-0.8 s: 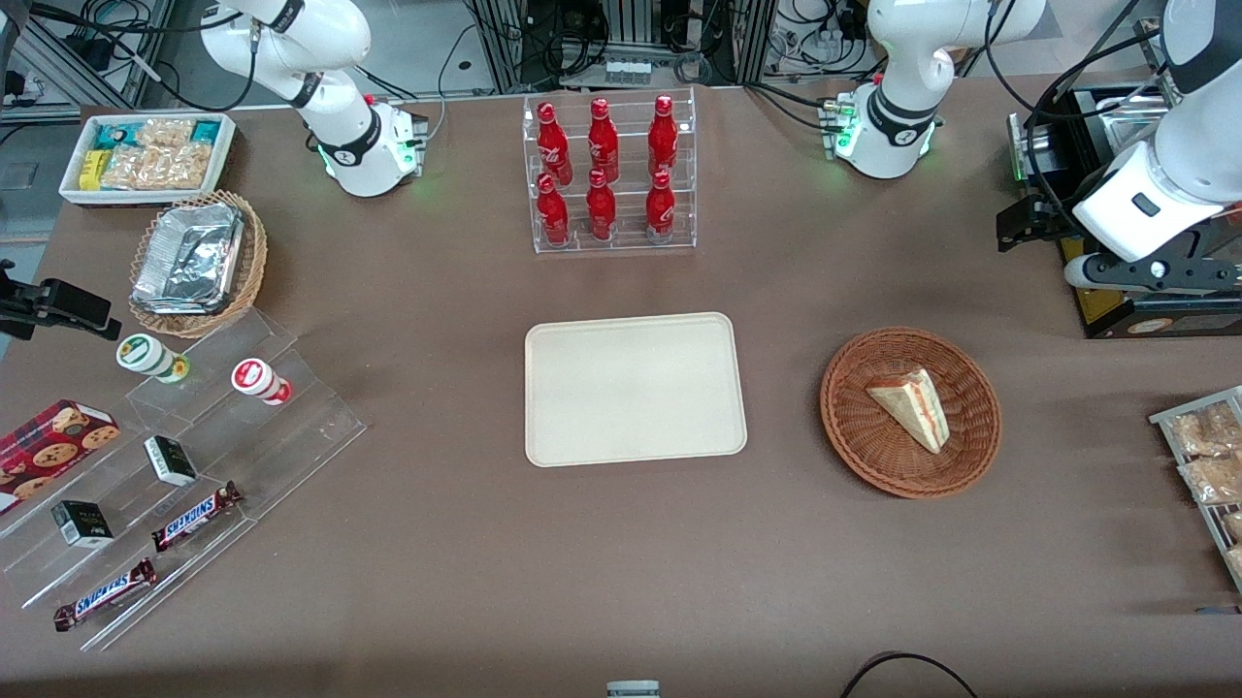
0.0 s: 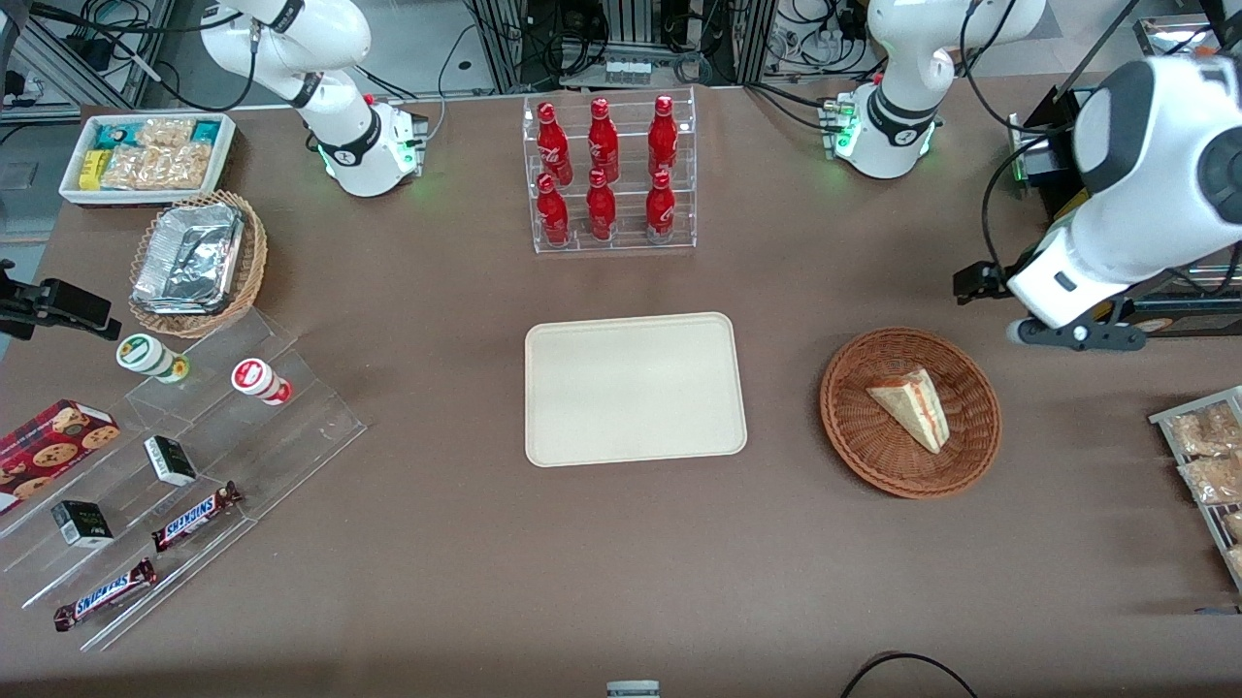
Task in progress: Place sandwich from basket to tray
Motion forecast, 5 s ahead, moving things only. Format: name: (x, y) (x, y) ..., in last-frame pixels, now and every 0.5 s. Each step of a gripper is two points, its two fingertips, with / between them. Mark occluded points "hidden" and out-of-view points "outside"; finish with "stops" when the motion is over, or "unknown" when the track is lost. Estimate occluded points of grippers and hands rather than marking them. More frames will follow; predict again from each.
triangular sandwich: (912, 407) (912, 407) (912, 407) (912, 407) (912, 407) (912, 407) (902, 404) (879, 397) (841, 393) (747, 397) (654, 401)
gripper: (963, 299)/(1031, 303) (928, 340)/(989, 344) (917, 375)/(970, 357) (920, 409)/(952, 367) (909, 411)/(940, 370) (896, 413)/(926, 374) (901, 400)/(914, 384) (911, 381)/(918, 373) (836, 367)/(846, 363) (727, 366)/(737, 365) (649, 369)/(659, 367)

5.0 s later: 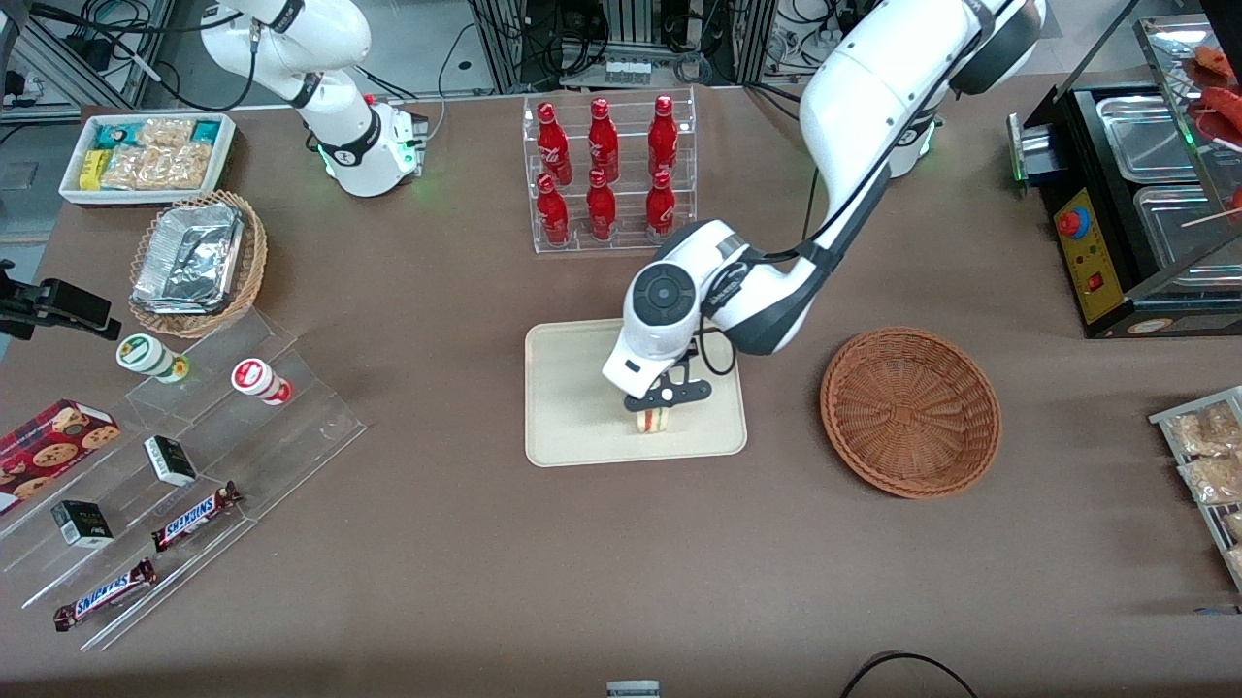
gripper: (649, 369)/(659, 367) (637, 368)/(646, 365) (633, 364)/(642, 361) (623, 372)/(655, 361) (613, 373)/(664, 355) (617, 347)/(674, 329) (711, 367)/(773, 357) (832, 364)/(899, 363) (904, 343)/(973, 349) (1023, 288)/(1098, 299) (1056, 238)/(1137, 246)

